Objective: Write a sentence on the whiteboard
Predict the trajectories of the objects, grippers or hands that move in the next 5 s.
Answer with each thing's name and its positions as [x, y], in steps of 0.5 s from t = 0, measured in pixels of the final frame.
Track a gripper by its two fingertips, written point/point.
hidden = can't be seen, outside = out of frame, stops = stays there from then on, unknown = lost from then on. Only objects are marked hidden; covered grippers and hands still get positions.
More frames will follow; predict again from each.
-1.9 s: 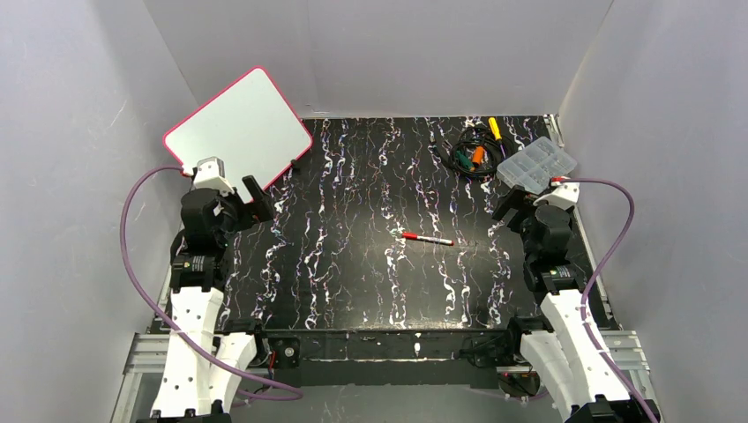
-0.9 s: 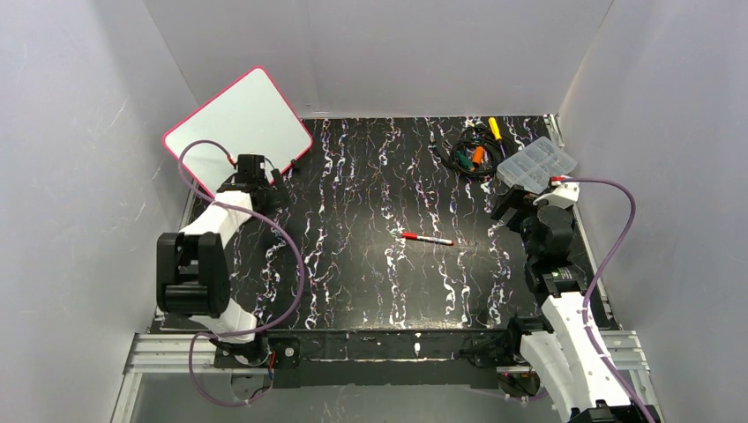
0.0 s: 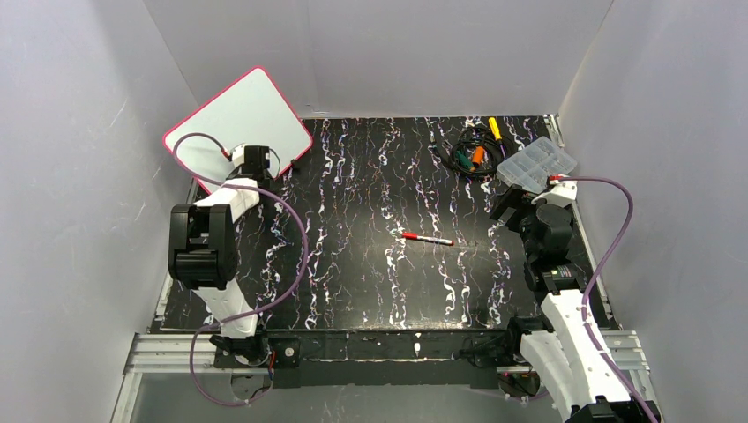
red-framed whiteboard: [240, 139] [240, 139] [239, 140] [238, 140] [244, 141] [259, 146] [277, 152] [295, 157] [302, 164] [306, 169] [313, 180]
robot's left gripper: [255, 200]/[266, 193] [254, 201]/[263, 196] [255, 202]/[261, 198] [252, 201]/[255, 199] [253, 203]/[257, 201] [261, 206]/[265, 205] [271, 212]/[275, 211] [284, 219]/[288, 219] [289, 228]/[293, 227] [297, 234]/[301, 233] [303, 244]/[307, 243]

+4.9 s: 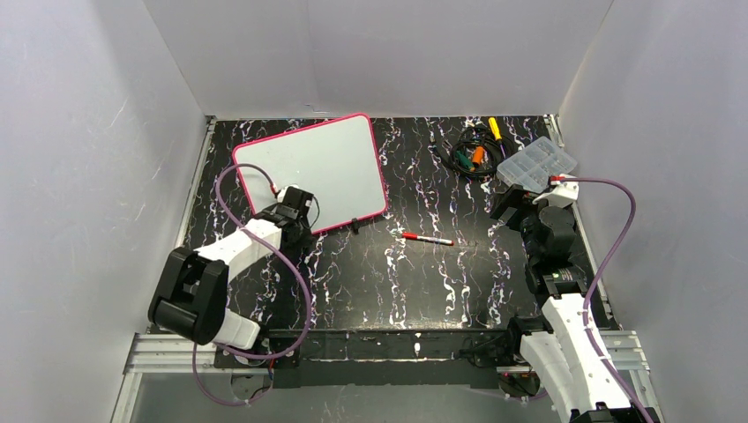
red-framed whiteboard: [312, 179] [317, 189] stops
white marker pen: [428, 238] [428, 238] [428, 238] [428, 238] [428, 238] [427, 234] [423, 227] [427, 230] [427, 212] [412, 203] [406, 199]
red marker cap: [409, 236] [409, 236] [409, 236] [409, 236] [409, 236] [409, 235] [408, 233] [420, 243] [423, 231] [409, 224] [403, 221]
robot's left gripper: [302, 244]/[306, 242] [308, 257]/[312, 256] [296, 264]/[325, 256] [305, 210]/[339, 215] [302, 199]/[336, 210] [303, 194]/[337, 206] [307, 196]/[340, 208] [309, 197]/[342, 209] [339, 203]/[364, 214] [388, 234]/[407, 239] [406, 229]/[412, 230]
robot's right gripper: [497, 193]/[530, 202] [497, 193]/[530, 202] [480, 203]/[509, 212] [437, 230]/[457, 241] [428, 236]/[448, 249] [430, 225]/[450, 236] [428, 216]/[442, 221] [432, 215]/[434, 216] [431, 195]/[433, 196] [411, 183]/[413, 184] [409, 181]/[411, 182]

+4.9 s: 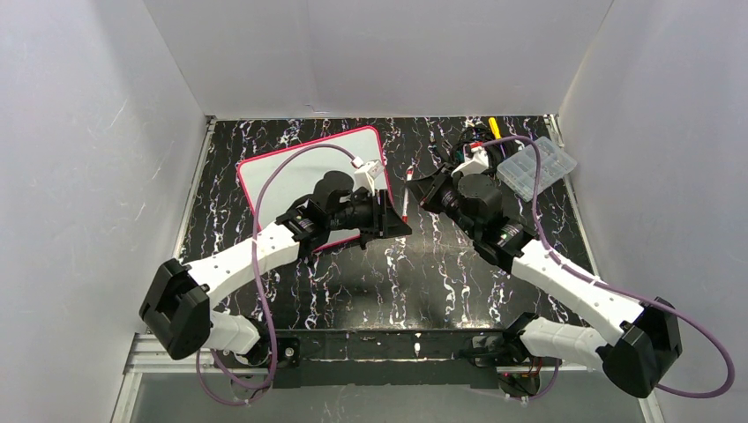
white marker pen: [407, 197] [402, 208] [399, 242] [398, 254] [397, 256] [396, 257] [401, 255] [435, 237] [493, 198] [501, 193] [500, 196]
red marker cap: [404, 220] [394, 228] [381, 259] [378, 270] [377, 272] [374, 275] [368, 277] [363, 276] hidden hidden [421, 255]
robot's left gripper: [404, 229]/[412, 230] [404, 237]/[406, 237] [381, 270]/[382, 272] [379, 280]/[380, 282] [378, 282]/[379, 284] [376, 283]/[377, 286] [367, 287]/[367, 290] [370, 275]/[371, 277] [400, 259]/[403, 261] [415, 255]/[419, 257] [394, 248]/[412, 257]
robot's right gripper: [408, 182]/[410, 182] [414, 183]/[425, 186] [420, 184]/[437, 182] [399, 247]/[407, 243] [396, 256]/[399, 254] [396, 255]/[397, 254] [410, 246]/[410, 245] [431, 229]/[434, 228] [493, 198]/[497, 199] [501, 195]/[505, 196] [500, 198]/[504, 199]

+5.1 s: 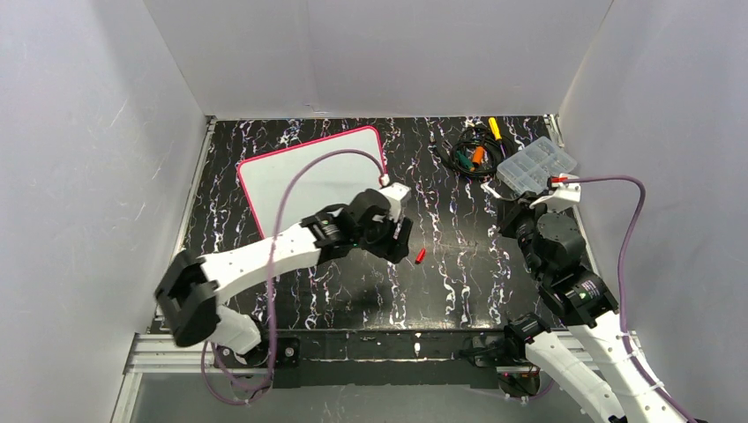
red-framed whiteboard: [319, 193] [319, 193] [319, 193] [319, 193] [319, 193] [322, 194] [334, 195] [363, 198] [379, 199] stops
white marker pen: [499, 196] [479, 199] [457, 194] [456, 195] [457, 196] [457, 196] [458, 196] [463, 195] [469, 197] [470, 199] [440, 195]
robot's left gripper: [387, 240]/[407, 251] [319, 210]/[343, 216] [297, 248]/[315, 245] [303, 252]/[314, 250] [302, 256]/[312, 254] [308, 256]/[313, 255] [322, 259]/[328, 258] [349, 261]/[354, 260] [366, 263]/[371, 262] [366, 273]/[390, 269] [339, 222]/[365, 230]
robot's right gripper: [498, 199]/[502, 200] [478, 199]/[482, 199] [460, 195]/[463, 195] [459, 197]/[462, 197] [460, 197]/[463, 197] [459, 198]/[463, 198] [460, 198]/[463, 198] [466, 197]/[469, 197] [472, 199]/[475, 199] [472, 202]/[476, 202] [445, 197]/[448, 197]

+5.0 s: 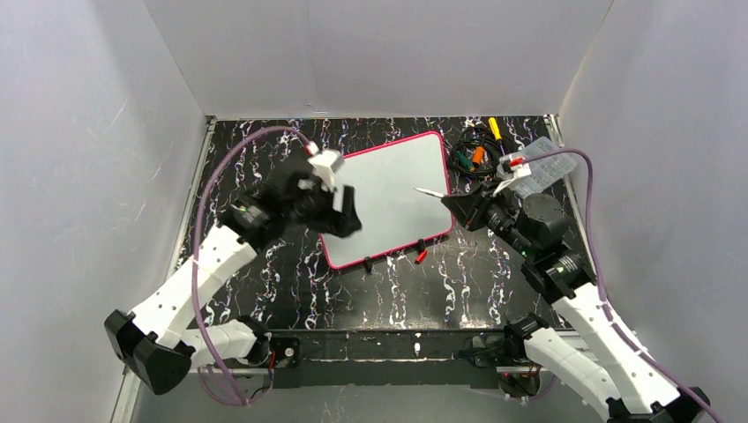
white marker pen: [437, 195] [383, 197] [356, 199] [346, 191] [340, 187] [339, 185] [339, 183] [339, 183] [336, 191] [344, 194] [344, 202]
robot's left gripper: [335, 217]/[361, 225] [290, 185]/[309, 186] [301, 185]/[313, 185] [306, 183]/[312, 183] stops
robot's right gripper: [443, 196]/[446, 196] [393, 198]/[395, 197] [357, 202]/[360, 201] [349, 189]/[352, 188] [343, 189]/[346, 188] [341, 188]/[344, 187] [342, 186]/[345, 185] [341, 185]/[344, 184] [338, 193]/[341, 191] [347, 196]/[350, 194] [344, 204]/[347, 203]

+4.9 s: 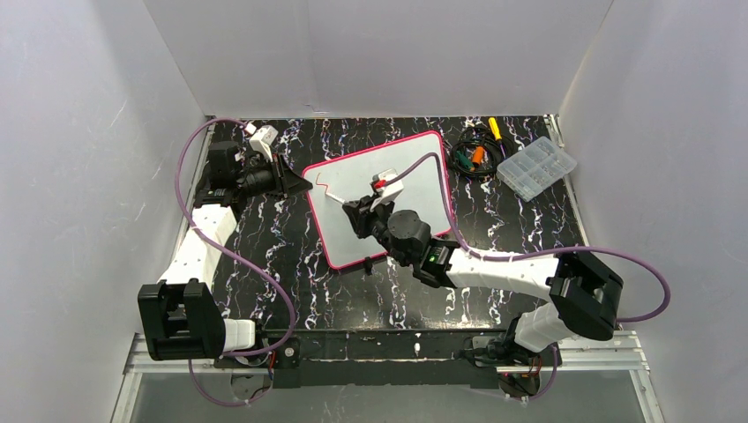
white marker pen: [344, 202] [345, 200] [346, 197] [348, 195] [351, 194] [354, 192] [351, 189] [348, 189] [351, 194] [353, 199] [355, 202]
robot's right gripper: [345, 203]/[348, 202] [340, 210]/[343, 208] [347, 200]/[350, 198] [350, 197]/[353, 195] [350, 196]/[353, 195] [355, 192]/[358, 191] [352, 190]/[356, 189] [349, 189]/[352, 187] [352, 194]/[355, 192] [355, 200]/[358, 198] [357, 202]/[360, 201]

